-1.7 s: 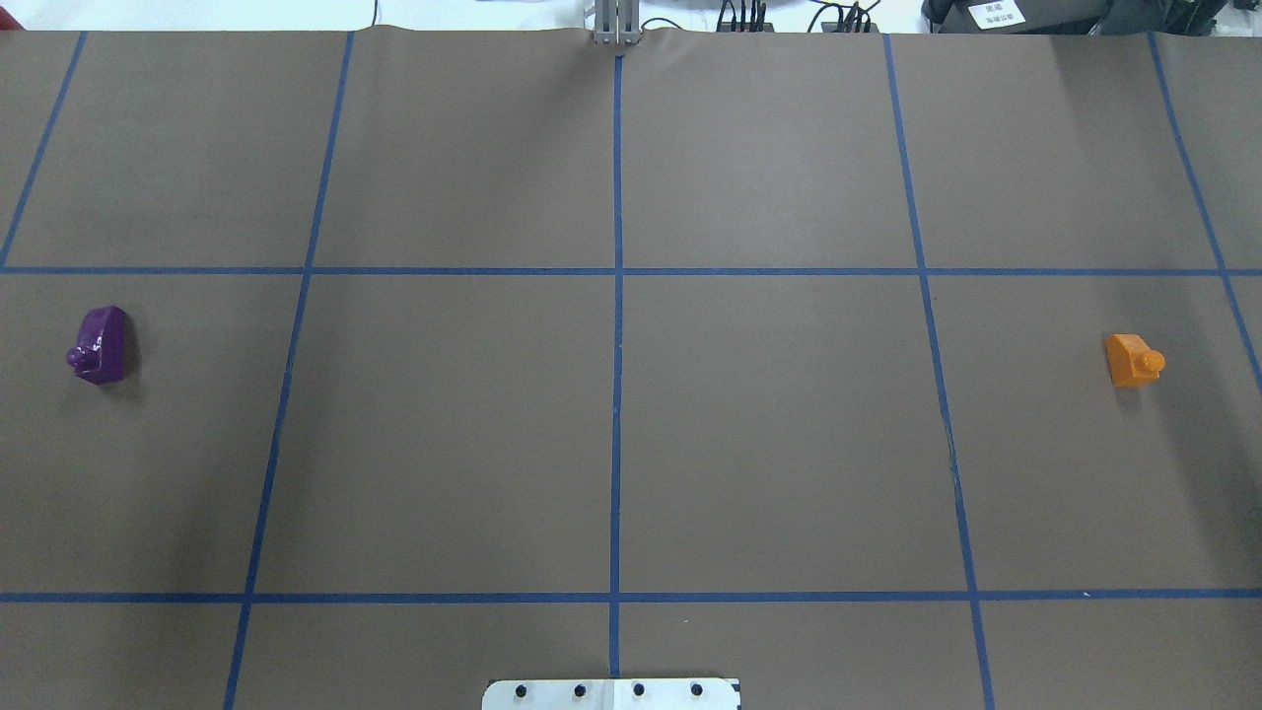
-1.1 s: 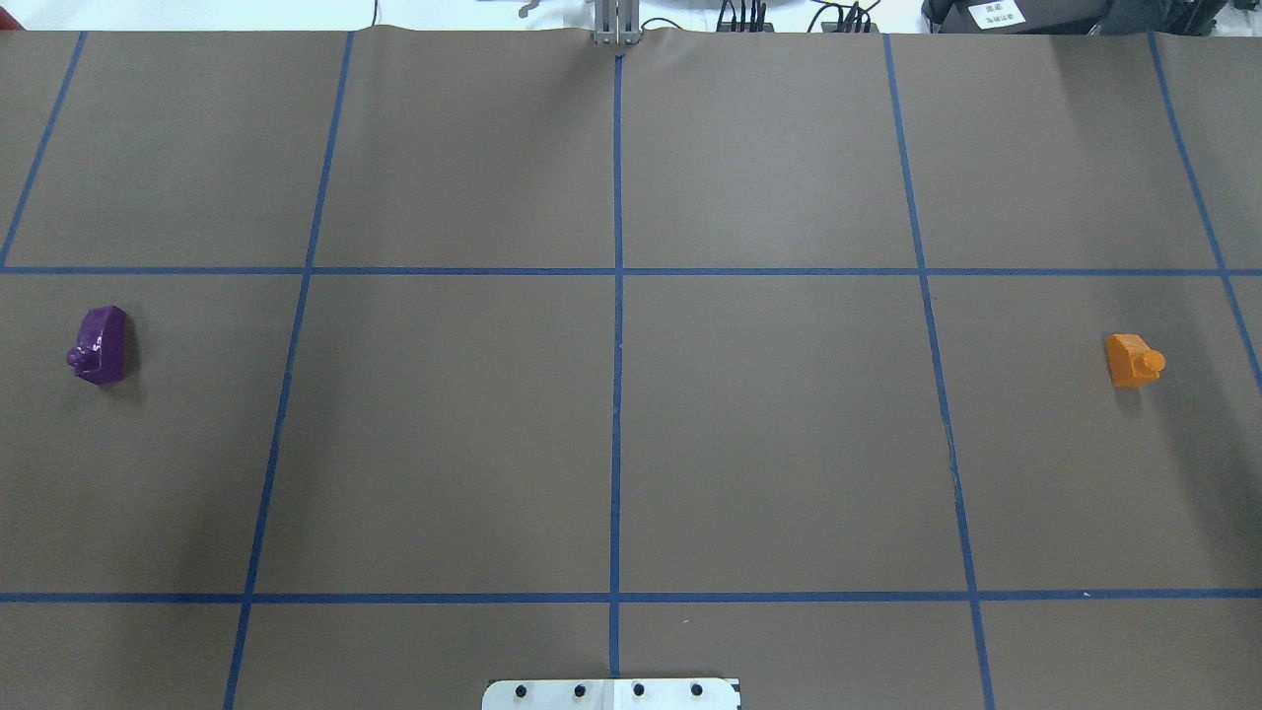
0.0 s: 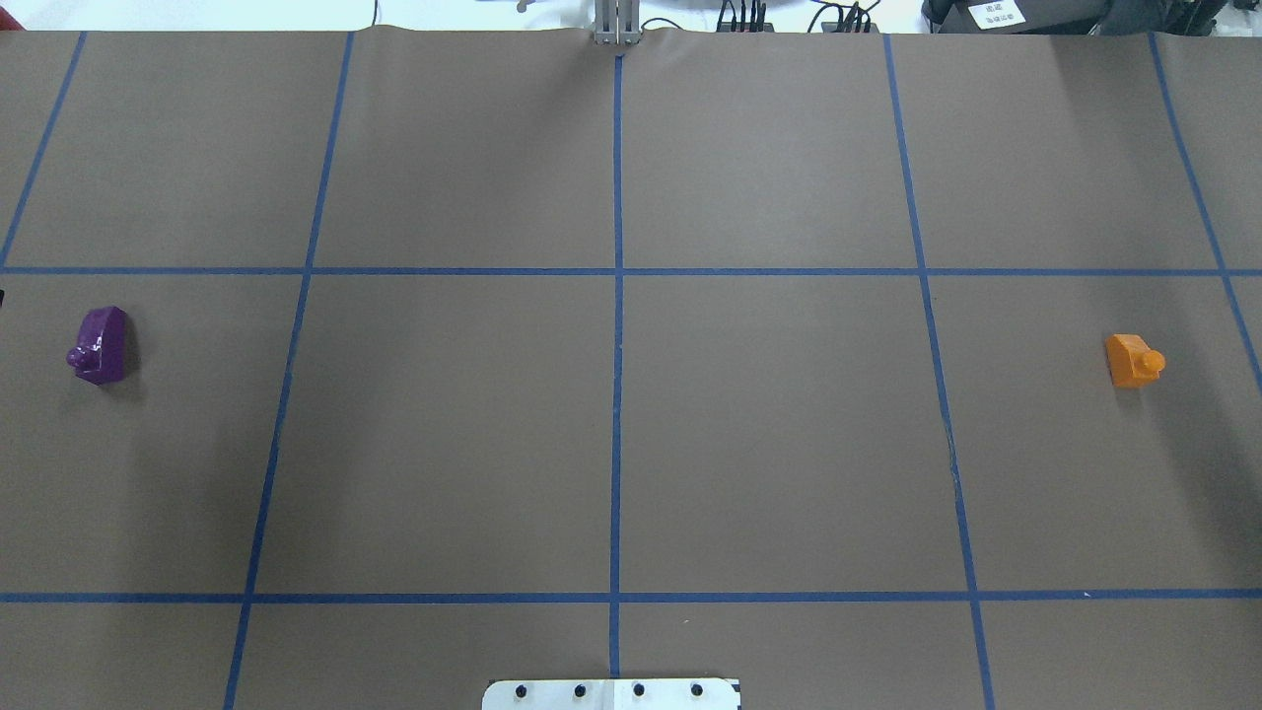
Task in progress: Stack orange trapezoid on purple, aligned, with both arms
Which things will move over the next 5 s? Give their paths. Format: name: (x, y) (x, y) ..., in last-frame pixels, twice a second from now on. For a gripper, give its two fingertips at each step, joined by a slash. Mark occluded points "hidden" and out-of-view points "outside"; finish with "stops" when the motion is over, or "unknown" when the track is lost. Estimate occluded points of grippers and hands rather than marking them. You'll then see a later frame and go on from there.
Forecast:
purple trapezoid block: (101, 345) (101, 345) (101, 345) (103, 345) (124, 332) (171, 313) (399, 309) (573, 322) (611, 335) stops
robot's left gripper: outside (21, 338)/(98, 330) (58, 351)/(133, 346) (80, 356)/(127, 353) (112, 348)/(140, 347) (201, 317)/(227, 321) (418, 318)/(442, 328) (557, 325)/(582, 339) (599, 334)/(622, 348) (604, 343)/(628, 358) (600, 310)/(661, 347)

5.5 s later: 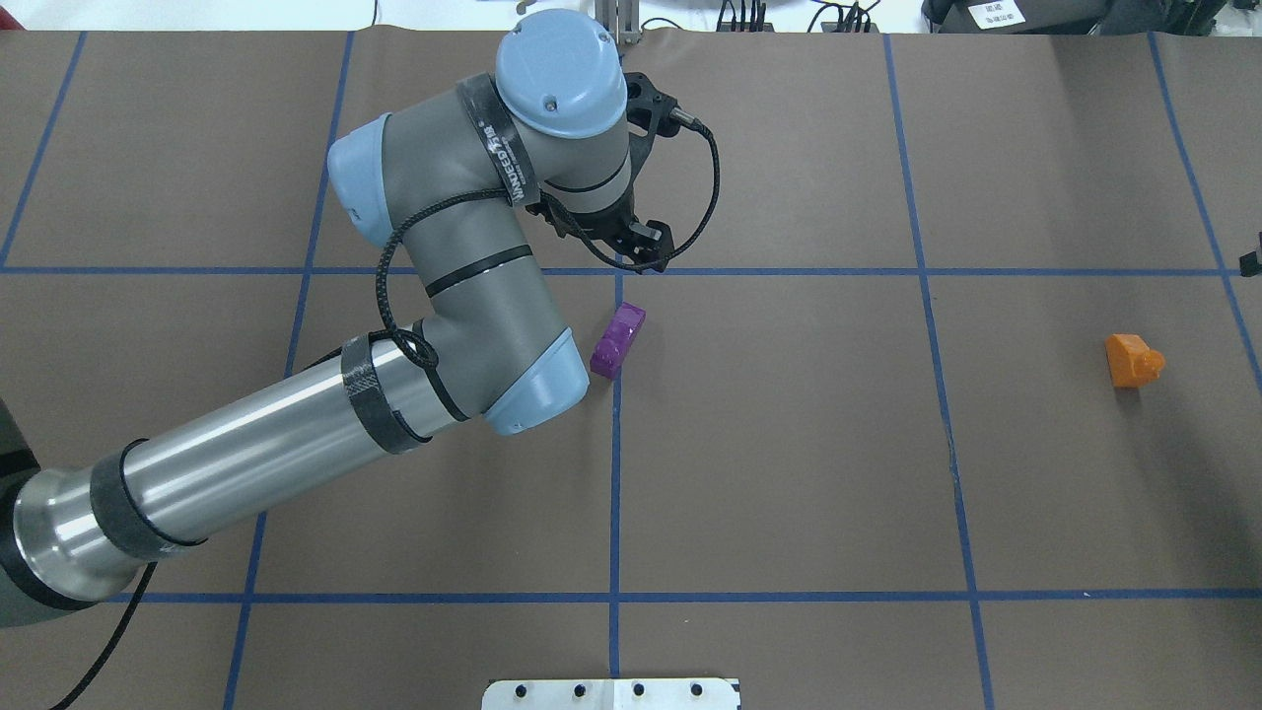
orange trapezoid block: (1132, 361) (1132, 361) (1132, 361) (1132, 361) (1130, 359) (1118, 340) (1107, 322) (988, 313) (810, 308) (654, 306) (632, 318)
robot's left gripper: (571, 231)/(641, 264) (556, 215)/(631, 249) (556, 214)/(630, 248) (548, 218)/(622, 251) (543, 221)/(617, 254) (540, 223)/(613, 256) (524, 229)/(597, 263) (425, 208)/(496, 244) (204, 182)/(273, 219) outside/(62, 221) outside/(26, 232)
robot's right gripper: (1239, 271)/outside (1129, 322)/(1199, 327) (1110, 352)/(1176, 354) (1100, 360)/(1165, 362) (1100, 362)/(1164, 364) (1108, 367)/(1145, 368) (1101, 349)/(1127, 351) (993, 267)/(1022, 272) (770, 245)/(797, 256) (635, 311)/(659, 328) (599, 334)/(622, 350)

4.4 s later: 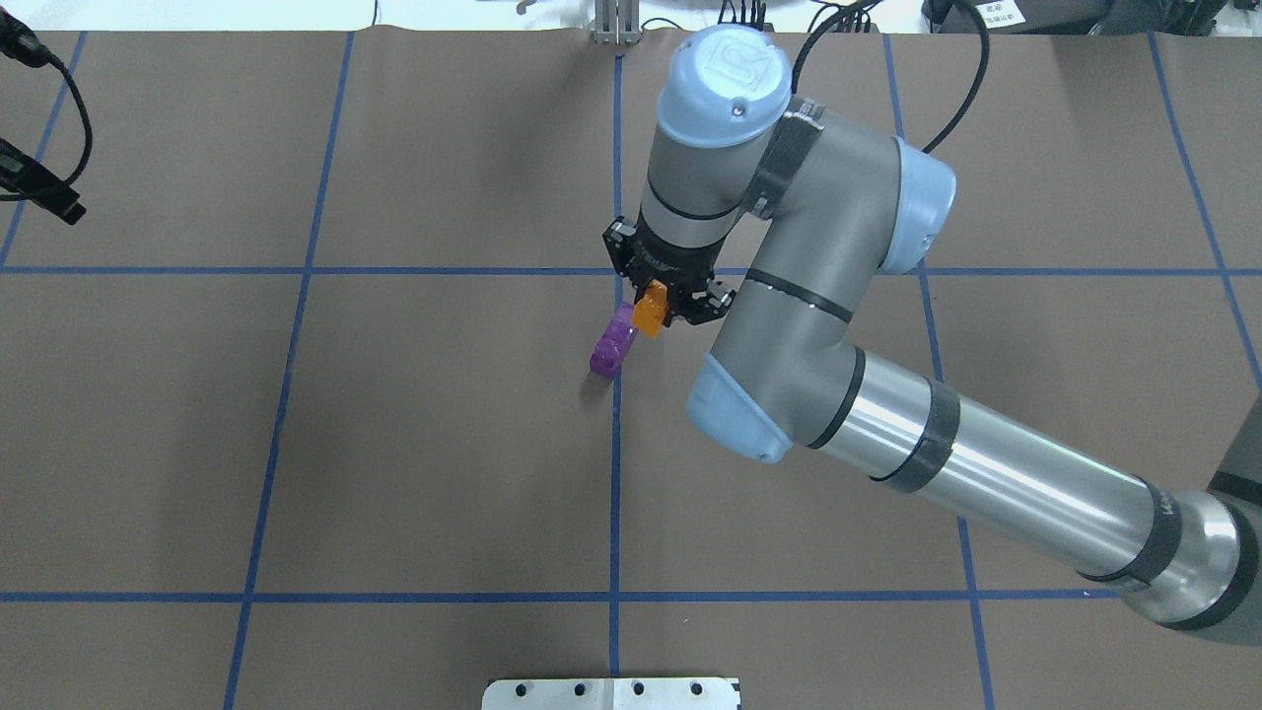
orange trapezoid block: (657, 304) (635, 316) (614, 329) stops
robot's left gripper: (14, 177)/(83, 218) outside/(26, 231) stops
robot's right gripper: (646, 298)/(671, 315) (600, 334)/(623, 350) stops

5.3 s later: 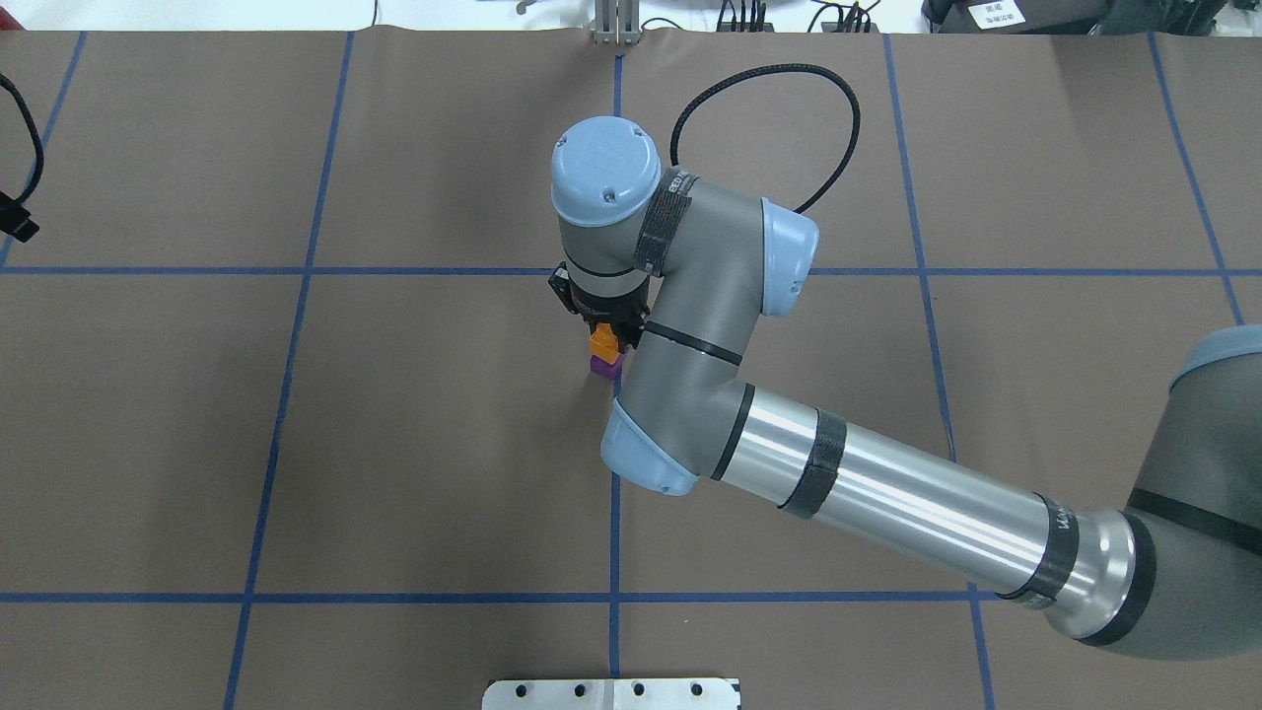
robot's left gripper: outside/(27, 236) outside/(25, 236) outside/(25, 237) outside/(24, 239) outside/(23, 242) outside/(23, 242) outside/(23, 241) outside outside outside outside
robot's right gripper: (598, 332)/(622, 346) (597, 335)/(620, 349) (599, 337)/(622, 351) (601, 344)/(624, 357) (602, 344)/(625, 356) (584, 327)/(622, 346) (576, 273)/(644, 311) (746, 194)/(831, 218) (1101, 170)/(1191, 165) outside outside

